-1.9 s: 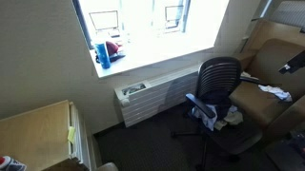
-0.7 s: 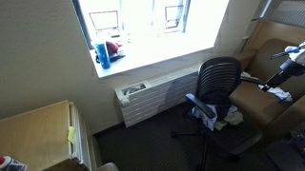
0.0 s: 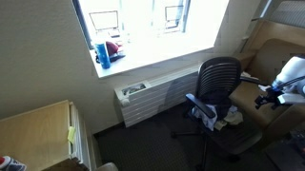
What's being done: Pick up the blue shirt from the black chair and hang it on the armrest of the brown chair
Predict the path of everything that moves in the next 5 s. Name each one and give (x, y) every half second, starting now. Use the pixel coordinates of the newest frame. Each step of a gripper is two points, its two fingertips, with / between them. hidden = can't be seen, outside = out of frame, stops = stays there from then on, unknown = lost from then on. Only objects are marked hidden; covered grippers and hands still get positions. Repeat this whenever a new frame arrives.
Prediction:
gripper: (271, 108)/(257, 108) (261, 105)/(247, 104) (243, 103)/(230, 100) (243, 108)/(230, 104) (237, 114)/(225, 109) (232, 112)/(221, 107) (219, 118)/(209, 112) (222, 116)/(212, 111) (223, 117)/(213, 111) (217, 101)/(208, 96) (217, 99)/(208, 95)

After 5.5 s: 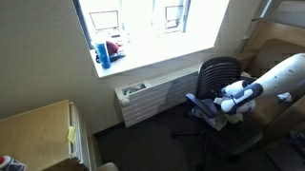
gripper: (218, 100)/(208, 95) (229, 95)/(219, 92) (222, 103)/(212, 98) (219, 102)/(212, 99) (217, 94)/(215, 93) (216, 82)/(215, 81) (221, 97)/(214, 95) (224, 101)/(214, 98) (221, 103)/(215, 102) (220, 97)/(218, 97) (220, 82)/(218, 82)

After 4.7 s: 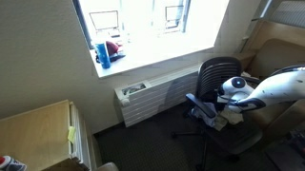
dark blue shirt: (215, 100) (217, 90) (220, 73) (243, 62) (266, 51) (286, 67) (280, 76) (269, 67) (268, 65) (269, 65) (274, 78)
gripper: (220, 93)/(218, 92) (219, 76)/(218, 76) (220, 45)/(219, 45) outside outside outside outside (295, 33)/(295, 32) (291, 30)/(291, 29) (292, 31)/(292, 29) (302, 63)/(301, 62)

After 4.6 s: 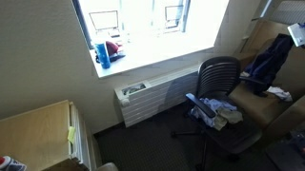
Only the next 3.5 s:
dark blue shirt: (269, 66) (275, 81) (282, 95) (282, 96) (285, 96) (293, 96) stops
gripper: (290, 37)/(290, 35) outside outside outside outside outside outside outside

